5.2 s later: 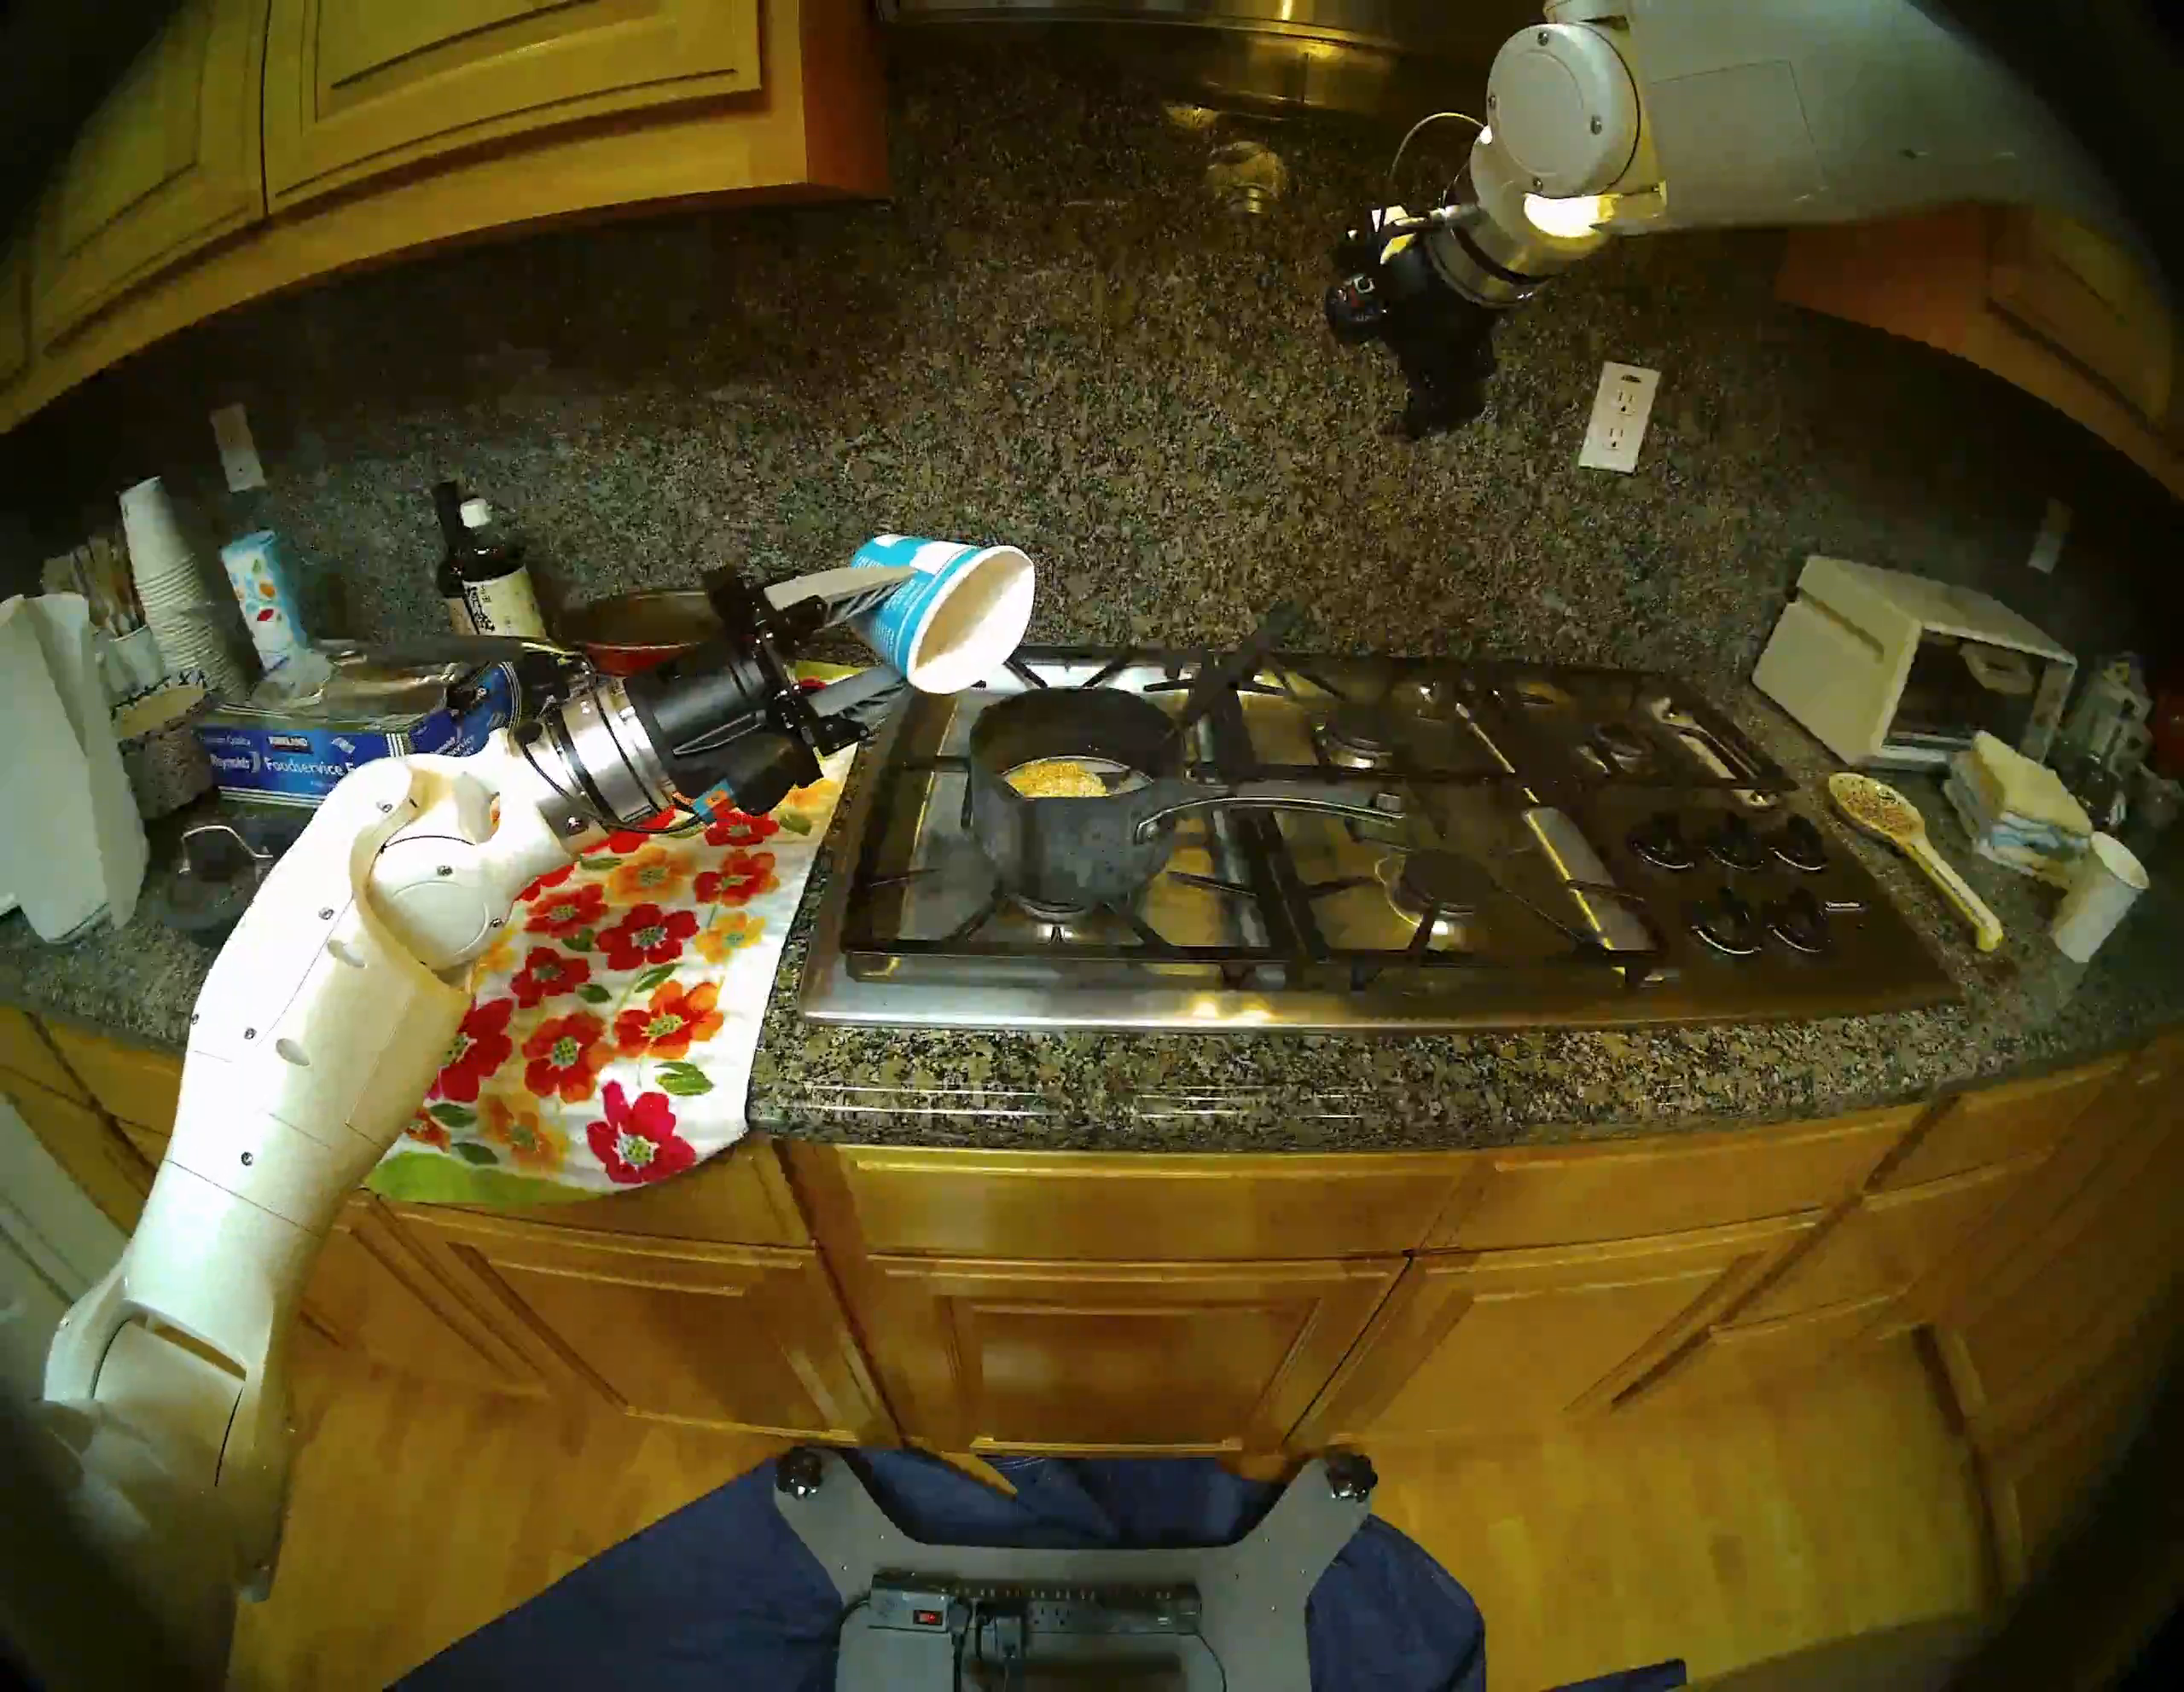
blue and white paper oats cup: (942, 611) (867, 628) (792, 652) (741, 682) (659, 730) (631, 746) (603, 761) (584, 788) (584, 846) (563, 873) (549, 880)
robot's left gripper: (853, 610)/(874, 675) (780, 632)/(812, 699) (709, 665)/(752, 731) (653, 699)/(702, 761) (569, 749)/(620, 801) (508, 791)/(561, 835) (496, 789)/(549, 833) (502, 822)/(554, 869) (500, 878)/(550, 923) (484, 906)/(535, 948) (468, 915)/(519, 958)

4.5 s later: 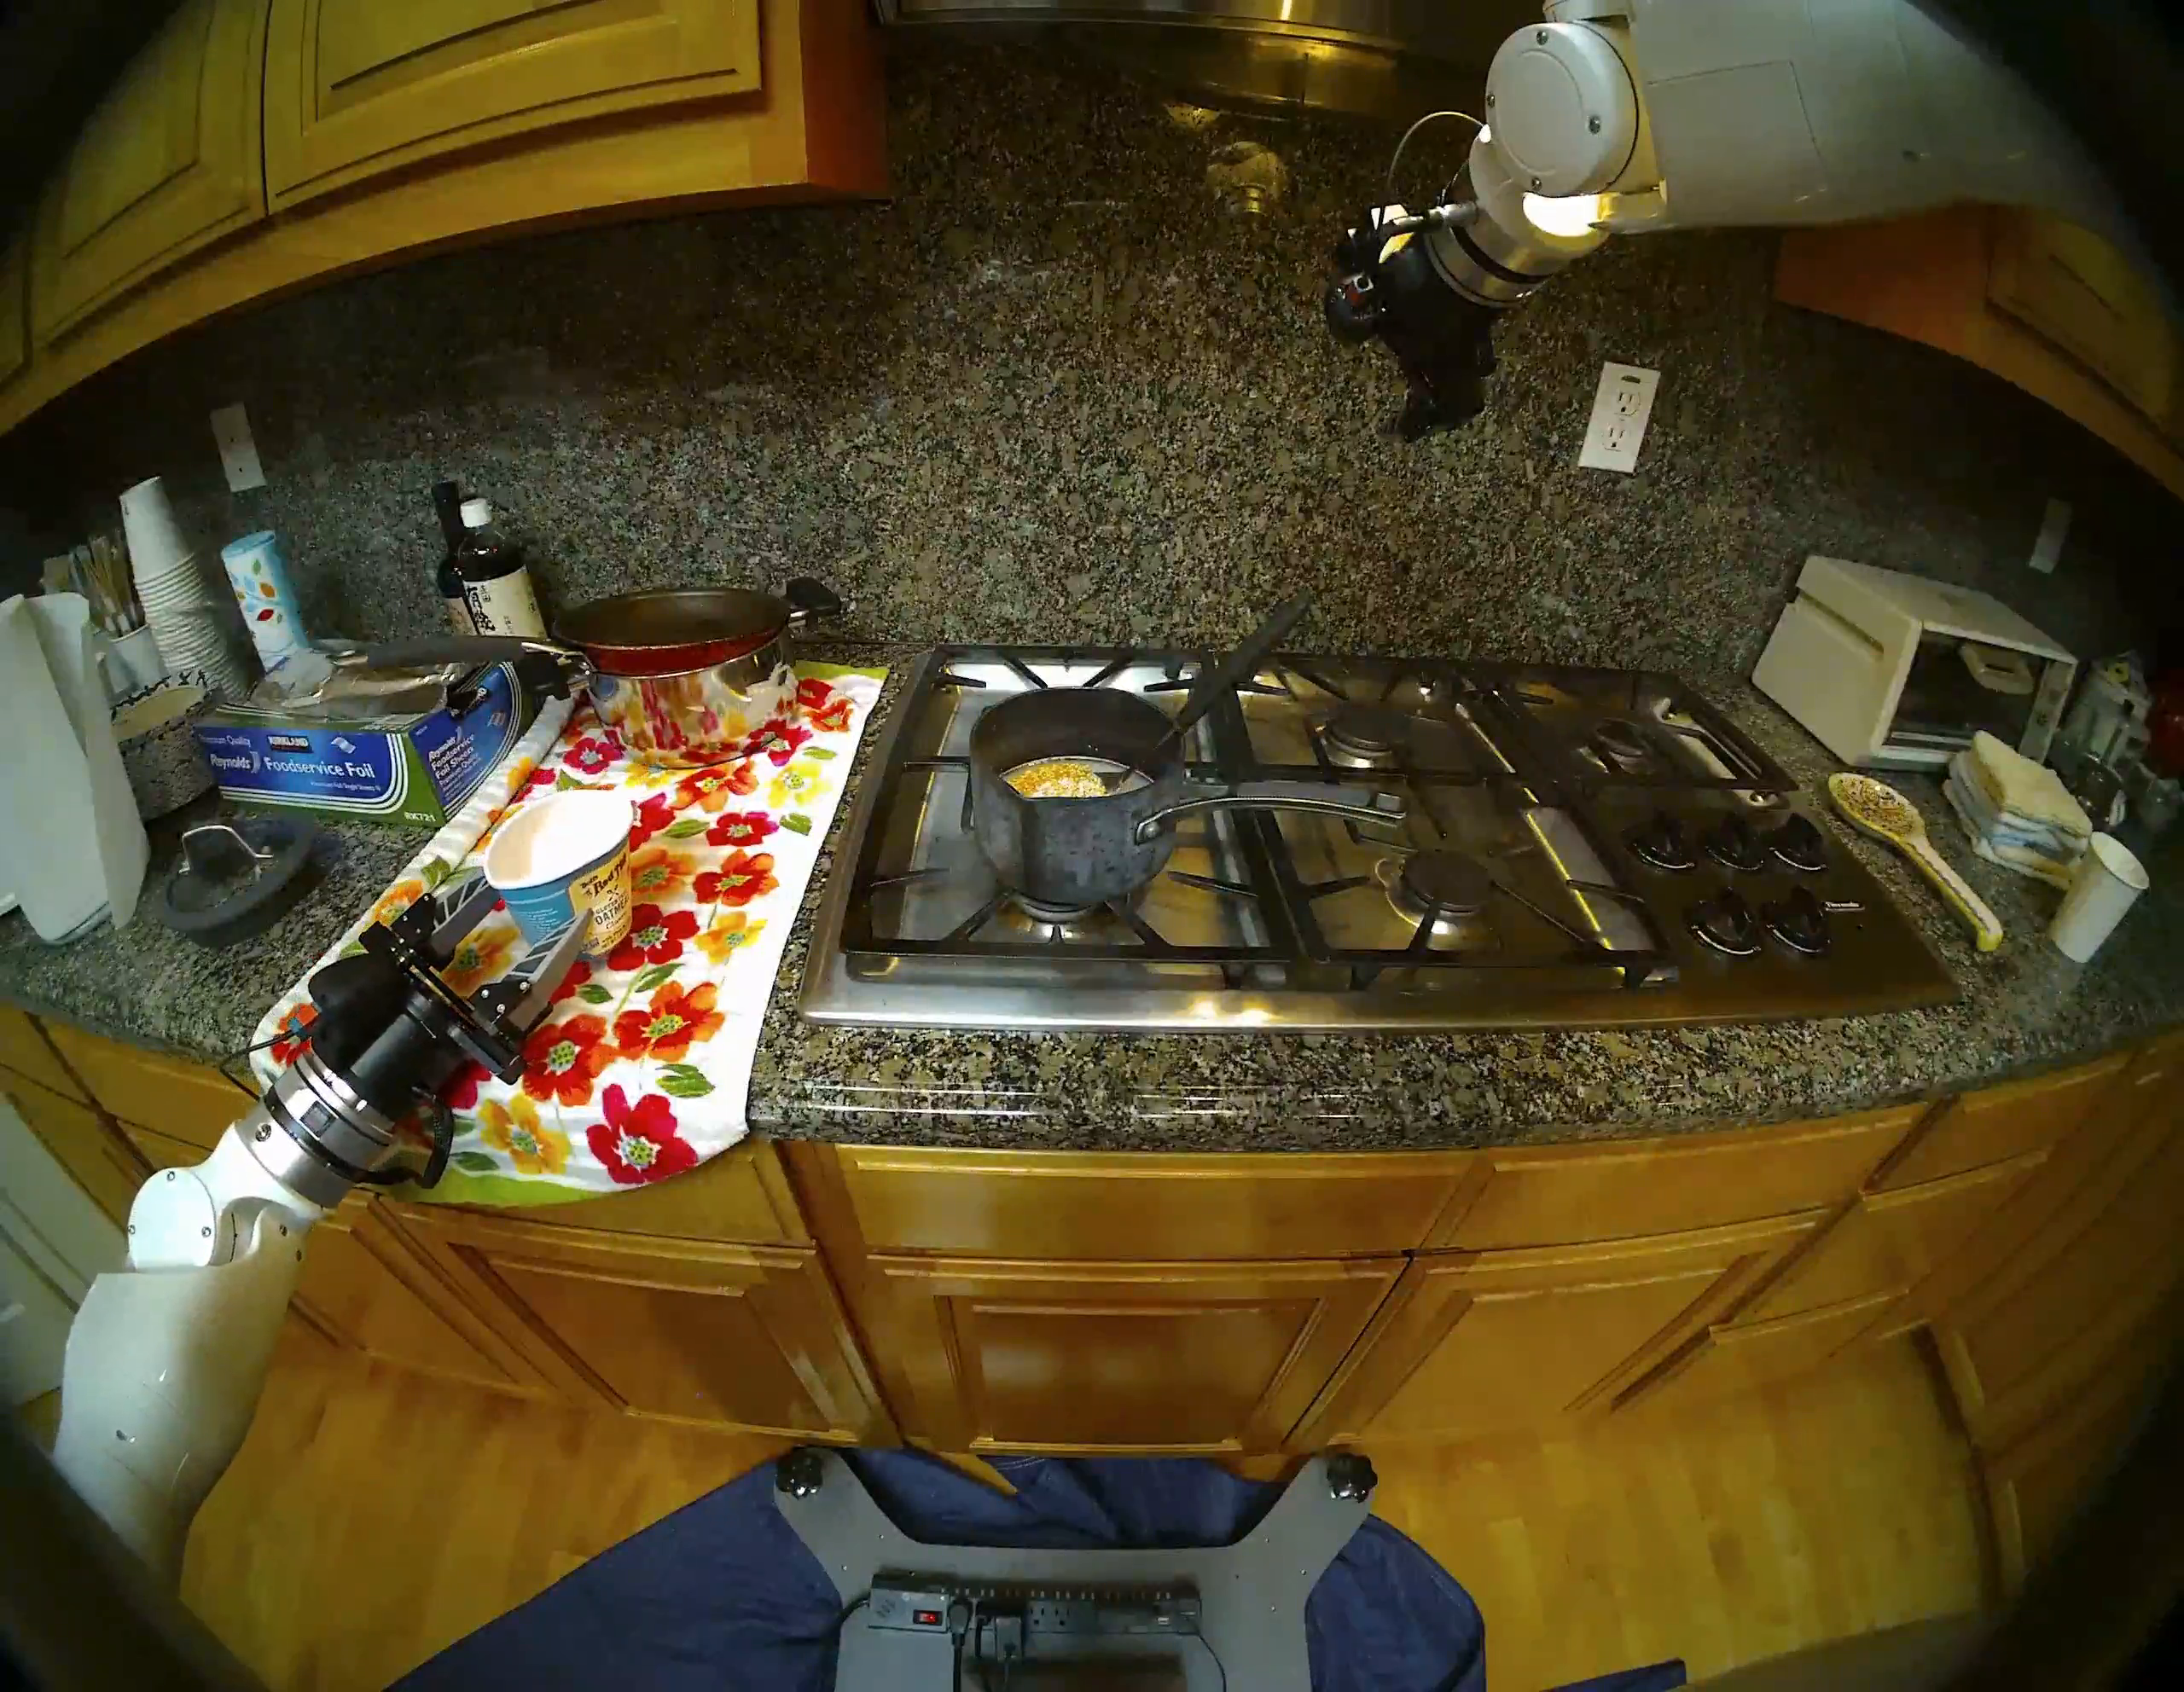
blue and white paper oats cup: (563, 873) (549, 880) (541, 901) (536, 914) stops
robot's left gripper: (484, 906)/(535, 948) (468, 915)/(519, 958) (458, 907)/(532, 971) (454, 915)/(528, 984) (444, 934)/(518, 1002) (423, 946)/(498, 1014) (405, 965)/(480, 1037) (377, 982)/(450, 1060) stops
robot's right gripper: (1369, 292)/(1409, 397) (1369, 292)/(1409, 397) (1369, 292)/(1409, 397) (1369, 291)/(1409, 397) (1369, 291)/(1409, 397) (1369, 291)/(1409, 397) (1369, 291)/(1409, 397) (1368, 291)/(1409, 396) (1368, 291)/(1408, 396) (1360, 295)/(1395, 402) (1337, 295)/(1337, 401)

